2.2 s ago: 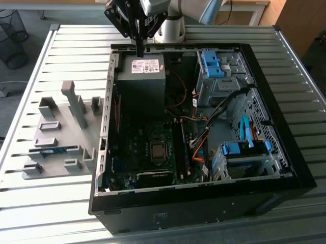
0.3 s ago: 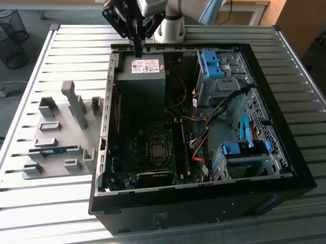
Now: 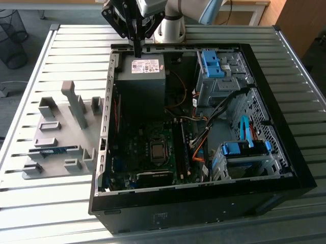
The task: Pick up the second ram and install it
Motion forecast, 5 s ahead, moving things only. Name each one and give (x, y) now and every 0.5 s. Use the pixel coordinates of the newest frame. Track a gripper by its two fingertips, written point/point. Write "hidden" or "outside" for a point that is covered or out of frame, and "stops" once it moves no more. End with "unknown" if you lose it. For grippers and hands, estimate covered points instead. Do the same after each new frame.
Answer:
black robot gripper: (137, 57)/(140, 57) (136, 57)/(139, 57) (136, 57)/(139, 57) (135, 57)/(138, 57) (134, 57)/(137, 57) (134, 57)/(137, 57) (133, 58)/(136, 58) (133, 58)/(136, 58) stops

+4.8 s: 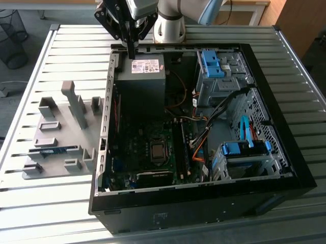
black robot gripper: (130, 58)/(133, 58) (130, 59)/(133, 59) (129, 59)/(132, 59) (128, 59)/(132, 59) (128, 59)/(131, 59) (127, 59)/(130, 59) (126, 59)/(129, 59) (125, 60)/(128, 60) (125, 60)/(128, 60) stops

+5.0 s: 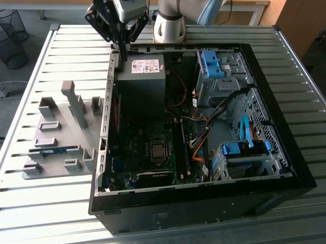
black robot gripper: (123, 60)/(126, 60) (122, 61)/(125, 61) (121, 61)/(124, 61) (120, 61)/(123, 61) (119, 61)/(122, 61) (118, 62)/(121, 62) (117, 62)/(120, 62) (116, 62)/(119, 62) (115, 62)/(118, 62) stops

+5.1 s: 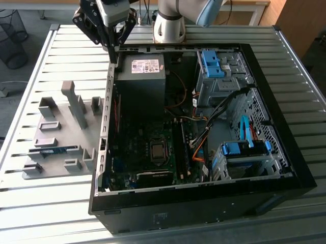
black robot gripper: (112, 63)/(115, 63) (111, 63)/(114, 63) (110, 63)/(113, 63) (109, 63)/(112, 63) (108, 64)/(111, 64) (107, 64)/(110, 64) (106, 64)/(109, 64) (104, 64)/(107, 64) (103, 64)/(107, 64) stops

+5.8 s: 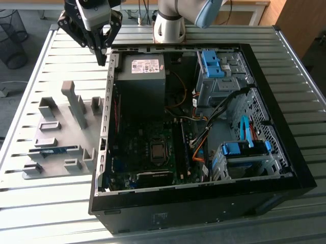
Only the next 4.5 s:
black robot gripper: (100, 65)/(103, 65) (99, 65)/(102, 65) (98, 65)/(101, 66) (97, 66)/(100, 66) (97, 66)/(100, 66) (96, 66)/(99, 66) (95, 67)/(98, 67) stops

